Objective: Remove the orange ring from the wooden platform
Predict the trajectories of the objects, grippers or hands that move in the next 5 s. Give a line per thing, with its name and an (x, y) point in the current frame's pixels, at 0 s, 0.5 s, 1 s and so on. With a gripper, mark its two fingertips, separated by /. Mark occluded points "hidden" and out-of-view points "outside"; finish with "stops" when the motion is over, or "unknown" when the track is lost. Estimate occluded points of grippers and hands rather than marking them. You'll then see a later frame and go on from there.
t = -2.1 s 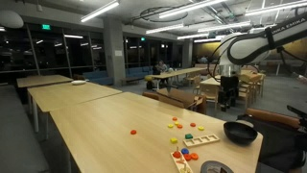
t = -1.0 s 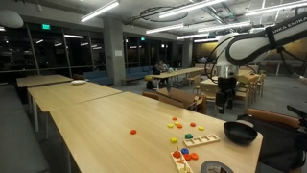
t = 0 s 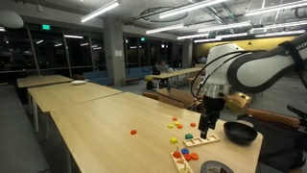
gripper: (212, 128)/(204, 137) (206, 141)/(195, 151) (196, 147)/(182, 155) (189, 149)/(174, 155) (186, 147)/(171, 153) (187, 149)/(172, 154) (188, 148)/(173, 153) (188, 149)/(174, 154) (188, 150)/(173, 155) (186, 152)/(175, 156) (184, 153)/(177, 156)

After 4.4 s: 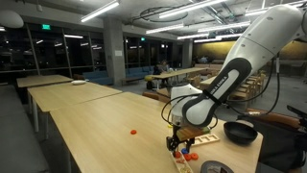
orange ring: (177, 154) (177, 151) (176, 148) (175, 144) (170, 139) (165, 147) (163, 158) hidden hidden hidden hidden
gripper: (187, 151)/(174, 155) (184, 153)/(177, 156) (183, 152)/(176, 154) (178, 144)/(172, 146) (174, 137)/(168, 138) (166, 146)/(159, 149) (170, 166)/(163, 171) outside outside outside outside

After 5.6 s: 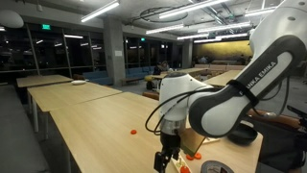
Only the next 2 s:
gripper: (175, 159)/outside (183, 115)/(174, 124) (198, 98)/(195, 105) (207, 91)/(204, 96) (209, 90)/(206, 95)

